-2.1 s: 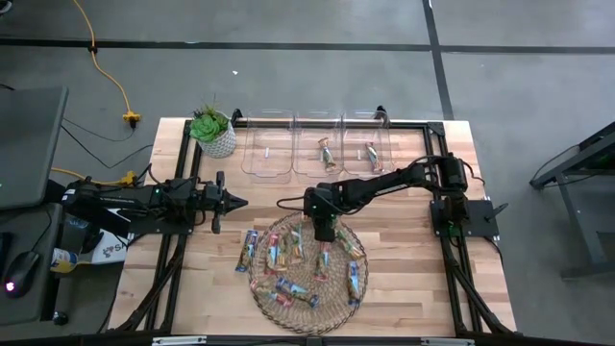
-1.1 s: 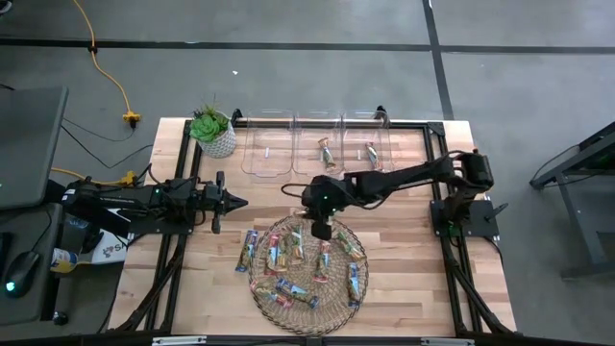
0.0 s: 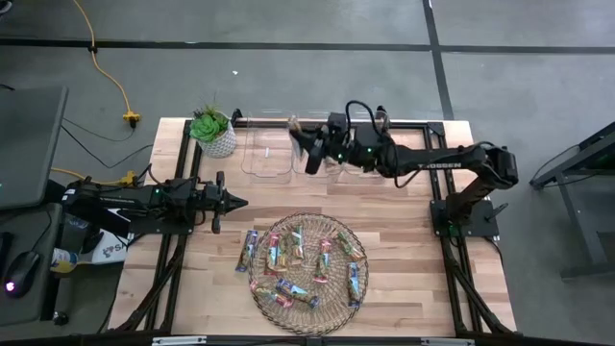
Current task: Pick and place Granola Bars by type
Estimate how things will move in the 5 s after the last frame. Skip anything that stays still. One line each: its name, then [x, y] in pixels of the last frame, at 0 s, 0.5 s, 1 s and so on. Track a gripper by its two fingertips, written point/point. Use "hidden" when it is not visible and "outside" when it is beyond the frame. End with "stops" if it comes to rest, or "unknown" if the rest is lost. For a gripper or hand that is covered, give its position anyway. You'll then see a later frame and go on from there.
orange and blue granola bar: [297, 136] [312, 110] [312, 128] [312, 143] stops
robot's right gripper: [290, 129]/[291, 128] [306, 107]/[308, 106] [315, 123]/[317, 123] [307, 139]/[309, 139] [316, 144]/[317, 144] [315, 145]/[319, 144] [309, 146]/[313, 145] [305, 137]/[308, 135] [322, 161]/[320, 156] [338, 224]/[336, 219] [348, 236]/[350, 230]

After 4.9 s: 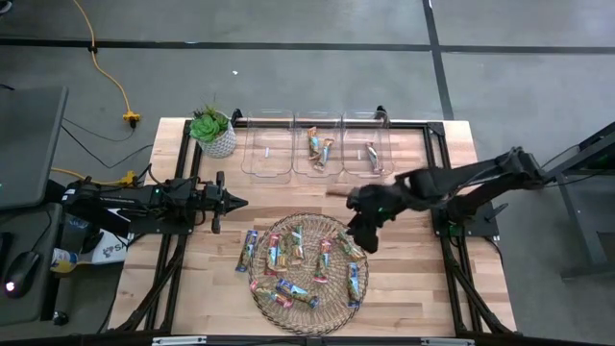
orange and blue granola bar: [349, 245] [349, 245] [349, 245] [349, 245] [349, 245] [349, 245] [349, 245] [352, 247] [349, 245] [345, 241] [331, 232]
robot's right gripper: [347, 234]/[348, 228] [349, 249]/[352, 243] [346, 250]/[354, 240] [341, 243]/[349, 233] [337, 246]/[345, 236] [339, 246]/[347, 236] [341, 243]/[347, 237] [344, 242]/[346, 240] [344, 242]/[346, 240] [335, 236]/[336, 233] [320, 228]/[321, 225]

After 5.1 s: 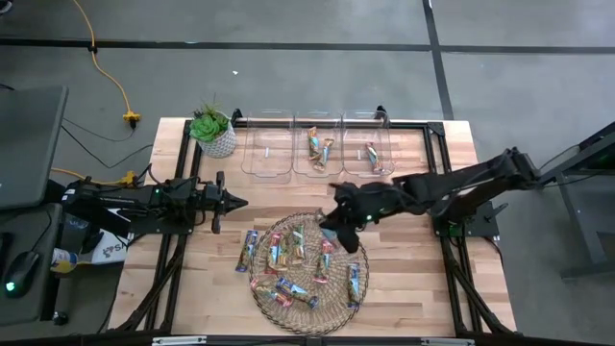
orange and blue granola bar: [329, 230] [339, 203] [341, 160] [319, 133] [310, 121] [312, 125] [316, 133] [319, 141] [319, 150] stops
robot's right gripper: [319, 225]/[320, 223] [332, 198]/[332, 195] [339, 152]/[340, 150] [312, 121]/[314, 119] [305, 112]/[306, 111] [306, 121]/[308, 120] [313, 124]/[315, 124] [316, 135]/[317, 135] [316, 144]/[318, 143] [318, 147]/[322, 146] [313, 147]/[319, 145]

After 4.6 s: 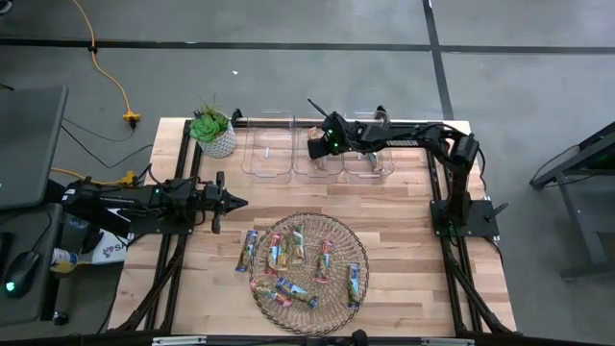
robot's right gripper: [318, 147]/[322, 146] [312, 144]/[318, 142] [309, 121]/[312, 118] [327, 128]/[327, 123] [333, 185]/[335, 181] [347, 211]/[352, 206] [340, 239]/[346, 235] [332, 254]/[339, 250] [330, 250]/[338, 245] [312, 254]/[326, 252] [313, 257]/[326, 257]

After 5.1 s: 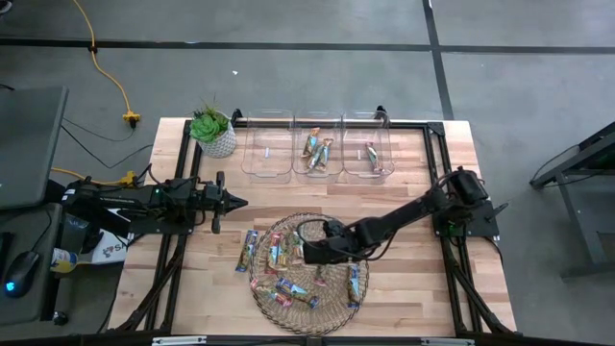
pink and green granola bar: [322, 264] [321, 264] [321, 264] [319, 264] [318, 264] [317, 263] [317, 263] [316, 263] [311, 257] [304, 247] [303, 231]
robot's right gripper: [312, 258]/[325, 258] [313, 262]/[327, 262] [319, 259]/[333, 259] [315, 257]/[329, 258] [313, 254]/[326, 254] [309, 256]/[322, 257] [313, 257]/[322, 257] [314, 257]/[319, 257] [312, 256]/[314, 256] [305, 241]/[307, 241] [301, 216]/[303, 215]

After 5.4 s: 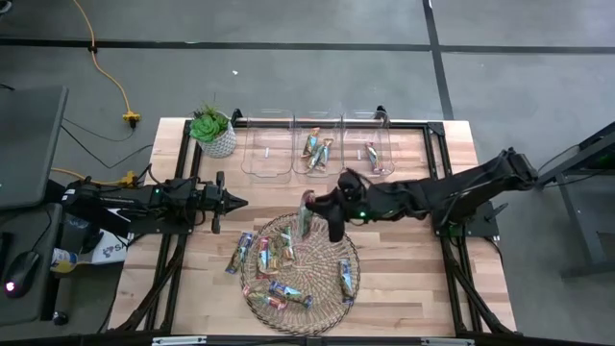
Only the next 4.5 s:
pink and green granola bar: [305, 214] [332, 171] [355, 133] [364, 123] [364, 134] [364, 150] [366, 153] stops
robot's right gripper: [305, 204]/[306, 202] [328, 173]/[329, 170] [357, 120]/[360, 118] [369, 110]/[372, 109] [362, 126]/[365, 125] [362, 145]/[364, 144] [366, 148]/[368, 147] [365, 150]/[370, 149] [362, 147]/[369, 145] [352, 139]/[359, 138]

